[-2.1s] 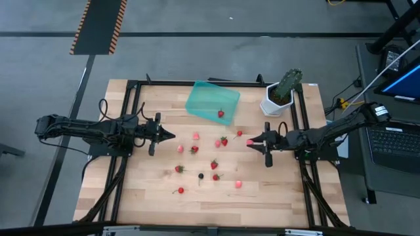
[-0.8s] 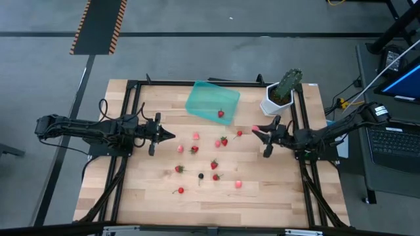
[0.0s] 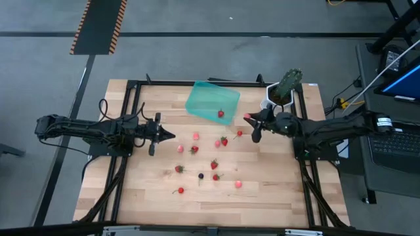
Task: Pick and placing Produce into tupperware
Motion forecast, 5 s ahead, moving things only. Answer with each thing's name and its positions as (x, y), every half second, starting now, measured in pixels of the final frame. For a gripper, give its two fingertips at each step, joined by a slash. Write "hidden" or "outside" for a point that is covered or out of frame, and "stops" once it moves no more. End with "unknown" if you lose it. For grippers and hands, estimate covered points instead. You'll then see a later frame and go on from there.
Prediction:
pink strawberry: (247, 116) (230, 110) (226, 107) (225, 106) hidden hidden hidden hidden (225, 113) stops
robot's right gripper: (244, 118)/(245, 115) (228, 113)/(229, 110) (222, 111)/(223, 108) (225, 109)/(226, 107) (225, 113)/(226, 111) (225, 113)/(226, 110) (224, 113)/(226, 109) (223, 111)/(225, 107) (223, 111)/(223, 106) (235, 119)/(235, 114) (241, 130)/(241, 125)

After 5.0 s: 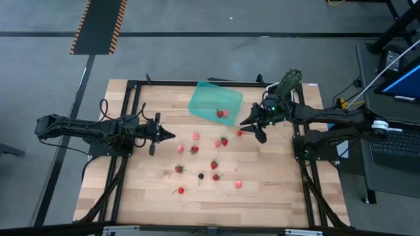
red cherry: (240, 133) (240, 133) (240, 133) (240, 133) (240, 133) hidden hidden hidden hidden hidden (283, 130)
robot's right gripper: (241, 130)/(241, 125) (244, 128)/(245, 124) (244, 130)/(245, 126) (242, 136)/(243, 132) (241, 138)/(240, 133) (240, 137)/(240, 132) (239, 137)/(239, 132) (239, 136)/(239, 131) (239, 136)/(239, 131) (240, 137)/(240, 132) (241, 136)/(241, 134)

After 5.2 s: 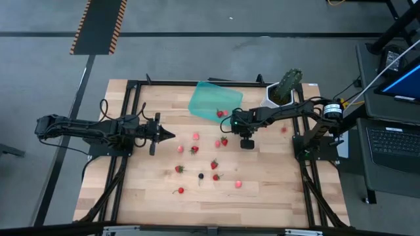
red cherry: (283, 130) (276, 128) stops
robot's right gripper: (241, 135)/(241, 134) (246, 136)/(246, 134) (245, 136)/(245, 133) (245, 138)/(246, 130) (247, 138)/(249, 130) (255, 134)/(258, 125) (261, 130)/(265, 121) (266, 120)/(271, 113) (268, 121)/(273, 114) (266, 127)/(271, 120) (268, 128)/(274, 121)

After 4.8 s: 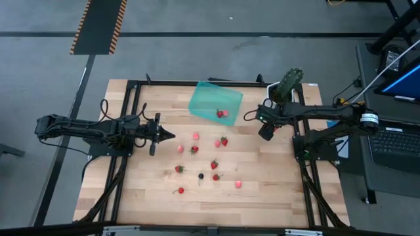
robot's right gripper: (267, 126)/(273, 119) (281, 133)/(287, 127) (273, 138)/(279, 131) (271, 134)/(278, 127) (272, 134)/(278, 128) (271, 131)/(278, 125) (270, 130)/(277, 125) (272, 129)/(276, 125) (269, 132)/(274, 128) stops

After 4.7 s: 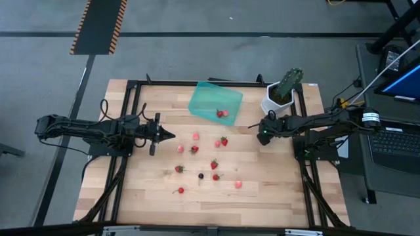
red cherry: hidden hidden hidden hidden (240, 128) (239, 133) (241, 130) (241, 121) (235, 116) (229, 110) (228, 106)
robot's right gripper: (267, 130)/(271, 127) (267, 130)/(271, 128) (262, 131)/(265, 129) (250, 130)/(253, 127) (238, 129)/(240, 126) (238, 137)/(238, 133) (238, 132)/(238, 128) (239, 124)/(241, 121) (233, 117)/(235, 114) (225, 112)/(227, 109) (227, 110)/(229, 107)

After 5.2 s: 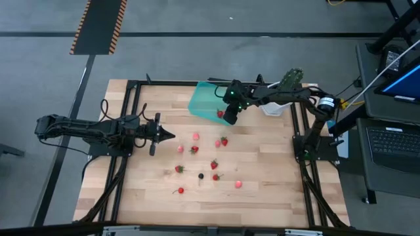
robot's right gripper: (226, 112)/(227, 109) (227, 115)/(228, 112) (226, 116)/(229, 111) (226, 116)/(229, 112) (226, 121)/(227, 116) (237, 135)/(237, 128) (242, 145)/(241, 139) (242, 156)/(241, 150) (239, 165)/(239, 158) (242, 175)/(242, 168) (240, 185)/(240, 180)

